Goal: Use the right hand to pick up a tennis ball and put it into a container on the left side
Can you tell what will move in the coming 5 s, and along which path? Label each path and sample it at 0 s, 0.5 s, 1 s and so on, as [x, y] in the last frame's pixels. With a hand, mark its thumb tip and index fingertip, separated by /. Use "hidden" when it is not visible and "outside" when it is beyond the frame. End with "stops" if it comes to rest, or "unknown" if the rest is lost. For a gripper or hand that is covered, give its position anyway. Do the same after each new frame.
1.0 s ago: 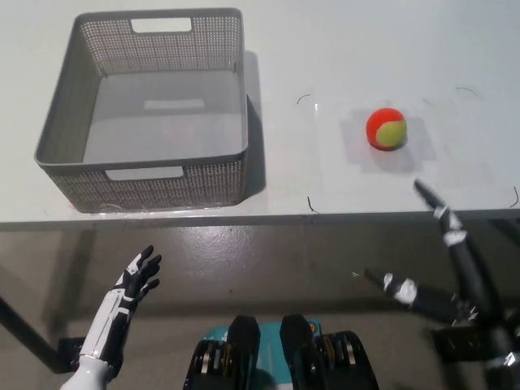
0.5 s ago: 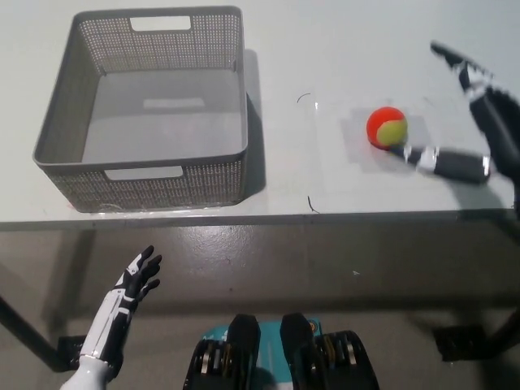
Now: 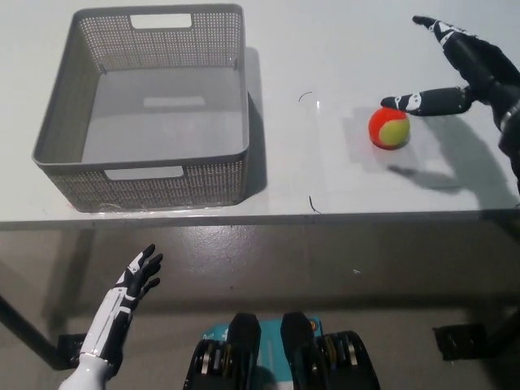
orange and yellow tennis ball: [388, 128] [388, 128] [388, 128] [388, 128] [388, 128] [392, 125] [398, 105] [375, 24] hidden [154, 47] [165, 89]
right robot hand: [383, 102]/[414, 19] [369, 108]/[399, 49] [368, 126]/[396, 79] [371, 147]/[401, 105] [369, 150]/[400, 108] [382, 145]/[401, 105] [389, 124]/[409, 86] [361, 45]/[391, 16] [257, 2]/[278, 0] [162, 65]/[172, 16] [165, 114]/[165, 63]

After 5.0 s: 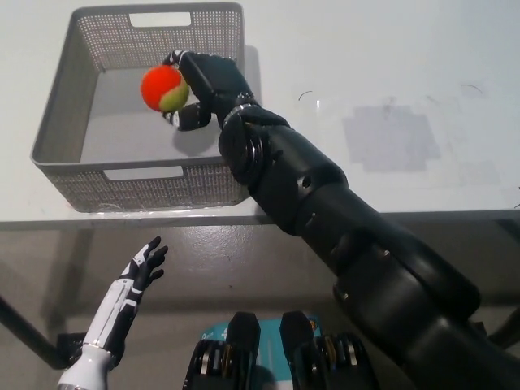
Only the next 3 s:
orange and yellow tennis ball: [165, 89] [164, 133] [157, 144] stops
right robot hand: [165, 114]/[165, 63] [155, 91]/[171, 18] [209, 76]/[246, 3] [292, 151]/[338, 75] [341, 256]/[387, 181] [350, 299]/[392, 230] [349, 300]/[388, 232]

